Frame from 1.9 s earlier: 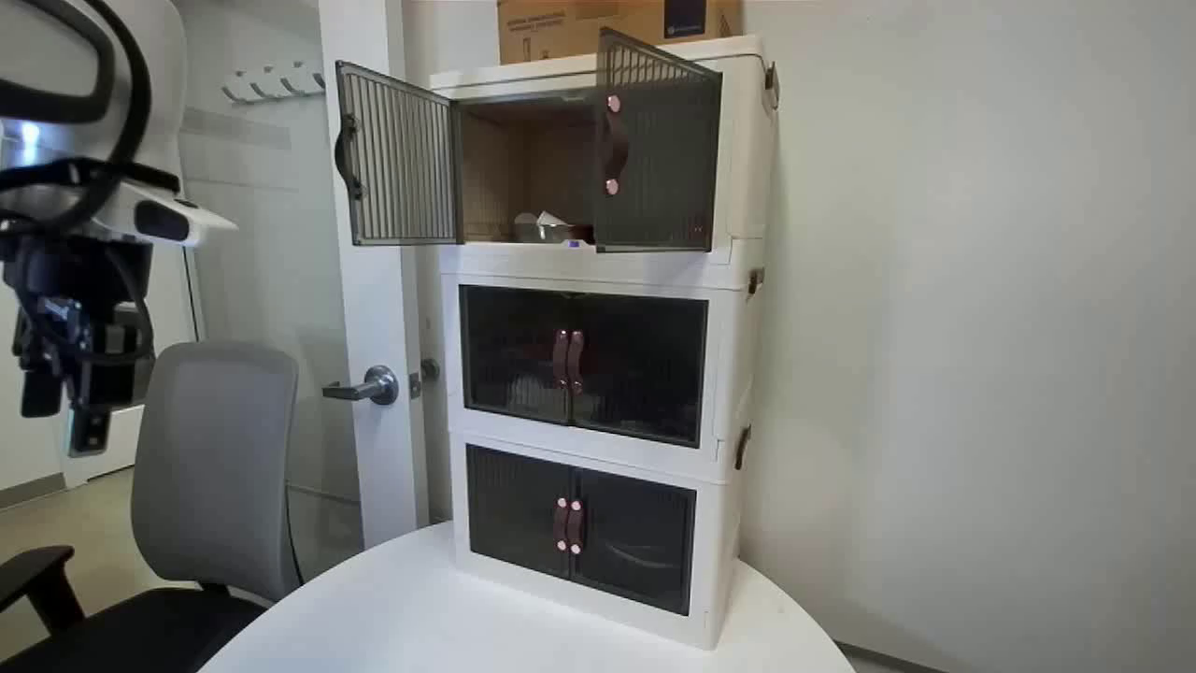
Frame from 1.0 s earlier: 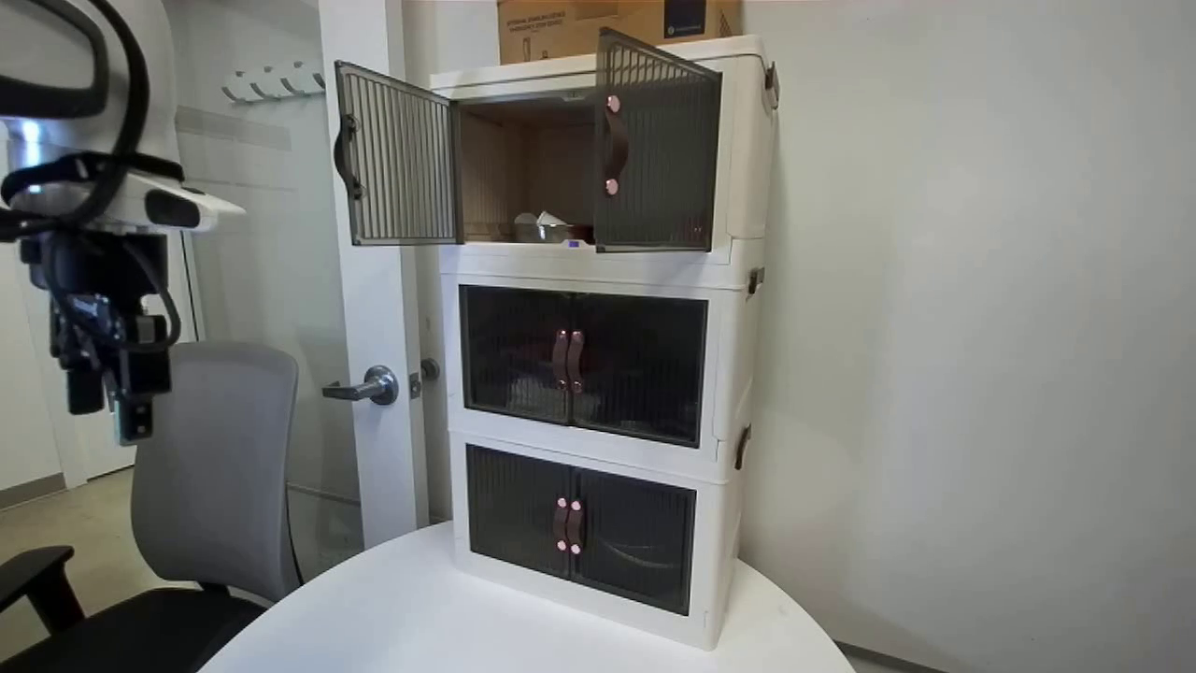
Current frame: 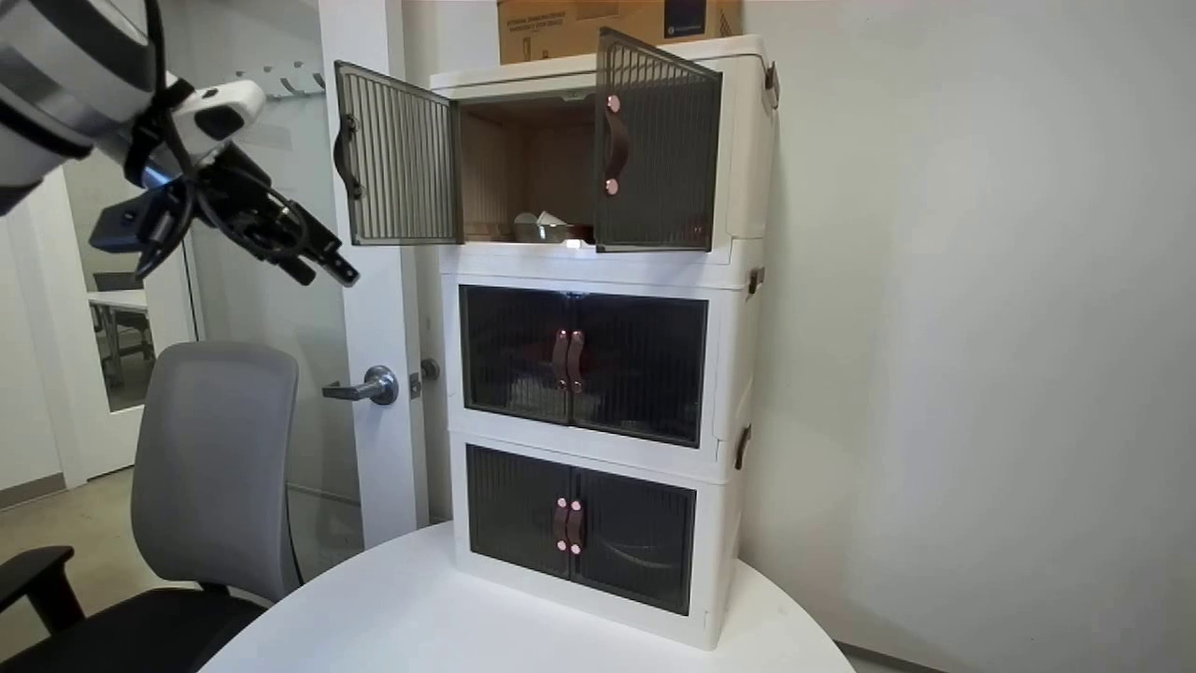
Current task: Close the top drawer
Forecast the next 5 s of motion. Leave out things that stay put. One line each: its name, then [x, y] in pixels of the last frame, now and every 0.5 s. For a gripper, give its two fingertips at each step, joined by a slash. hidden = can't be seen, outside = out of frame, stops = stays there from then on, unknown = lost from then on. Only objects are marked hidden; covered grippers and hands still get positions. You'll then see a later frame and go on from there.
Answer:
dark ribbed cabinet door with brown handle: [402, 161] [400, 161] [402, 161] [417, 161] [440, 160] [470, 161] [492, 164] [506, 167] stops
gripper: [354, 281]/[314, 280] [376, 183]/[340, 189] [390, 157]/[367, 168] [403, 147]/[396, 165] [429, 138]/[424, 156] [491, 158]/[475, 173] [539, 174]/[503, 186] [551, 172]/[511, 183] [556, 171]/[511, 176] [547, 179]/[499, 166] [544, 148]/[502, 134]

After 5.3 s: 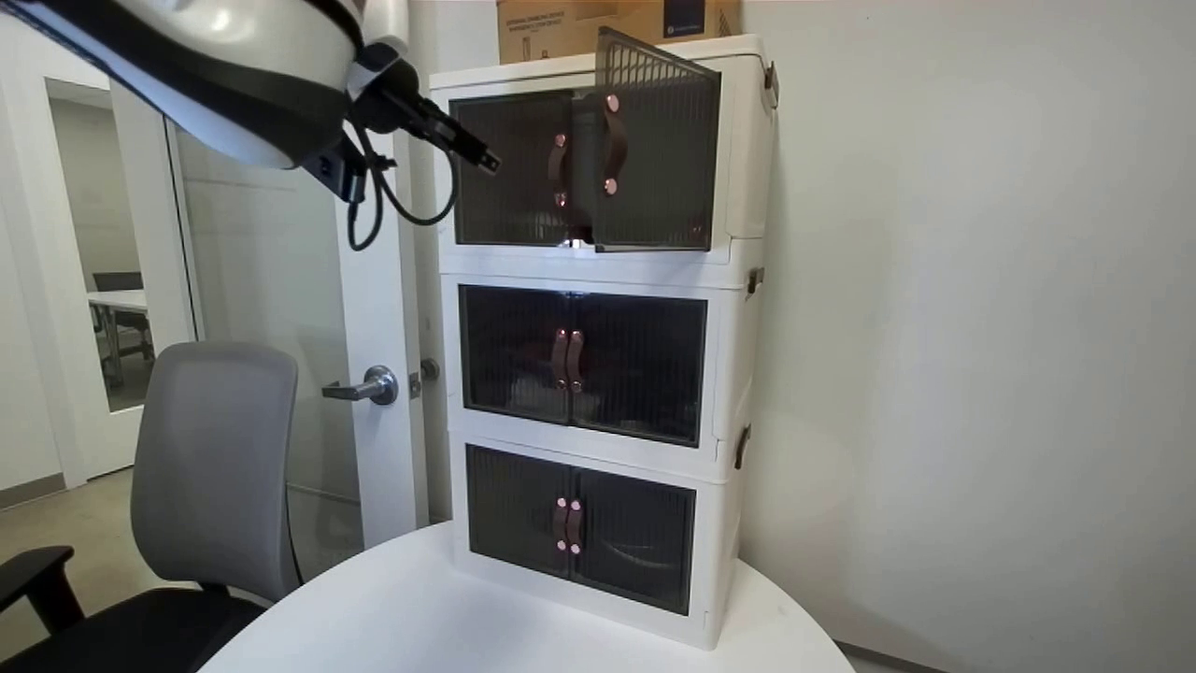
gripper: [494, 168]/[451, 144] [431, 255]/[390, 231] [428, 157]/[388, 178] [495, 30]/[428, 91] [607, 68]/[527, 106] [643, 102]/[563, 123] [623, 117]/[549, 132] [599, 130]/[537, 150] [607, 103]/[552, 130] [607, 117]/[554, 139] [610, 153]/[558, 170]

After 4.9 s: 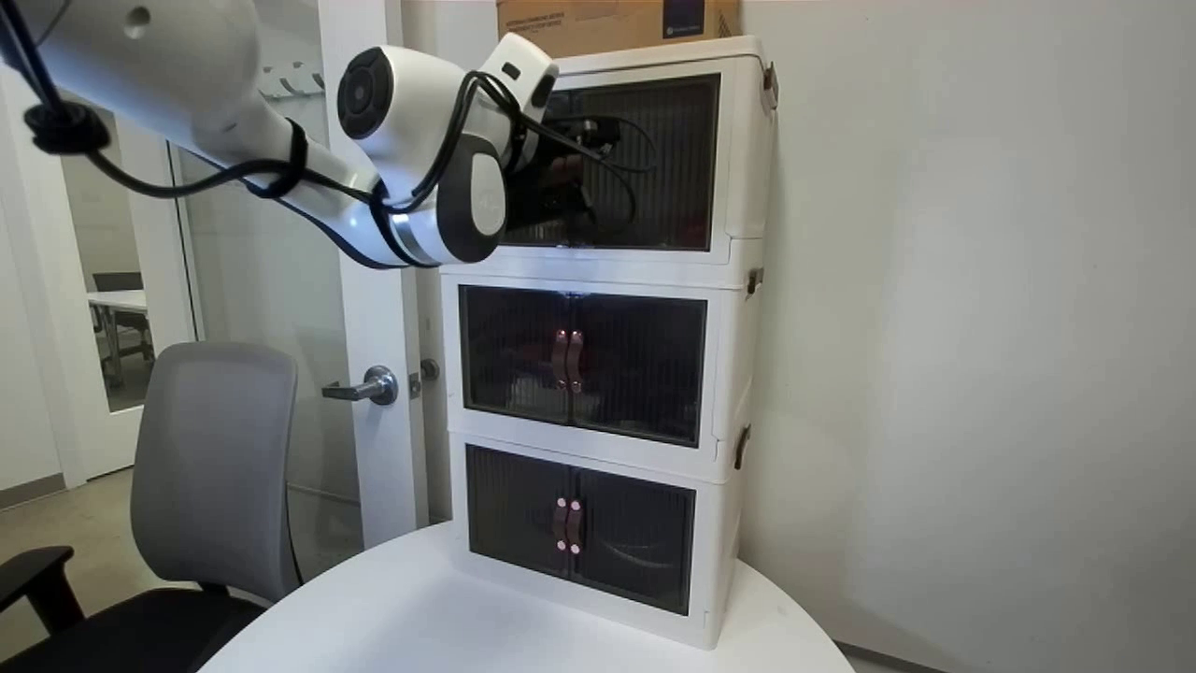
gripper: [610, 144]/[558, 162] [574, 174]/[520, 174] [562, 154]/[505, 140] [524, 124]/[468, 106] [461, 179]/[411, 157] [493, 161]/[442, 152] [558, 110]/[501, 119] [584, 95]/[521, 115] [589, 140]/[531, 160] [586, 145]/[533, 162] [588, 150]/[534, 161]

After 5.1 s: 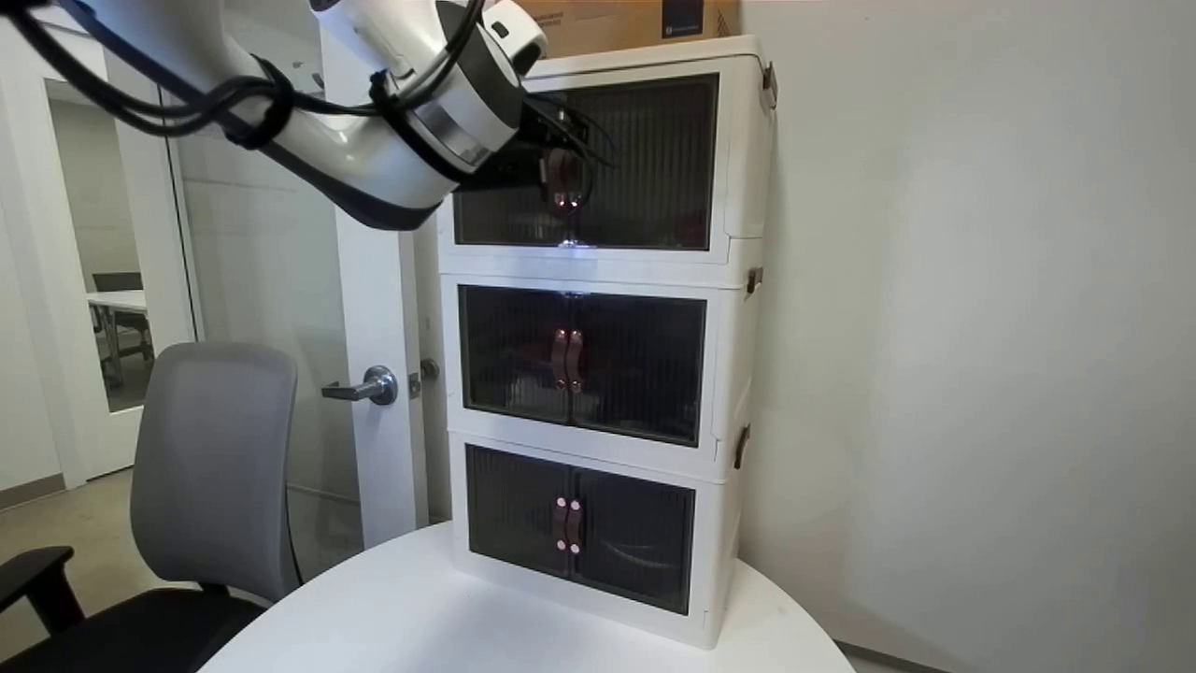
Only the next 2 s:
gripper: [580, 157]/[525, 163] [595, 114]/[536, 125] [460, 218]/[404, 208] [365, 265]/[307, 239] [392, 152]/[326, 179]

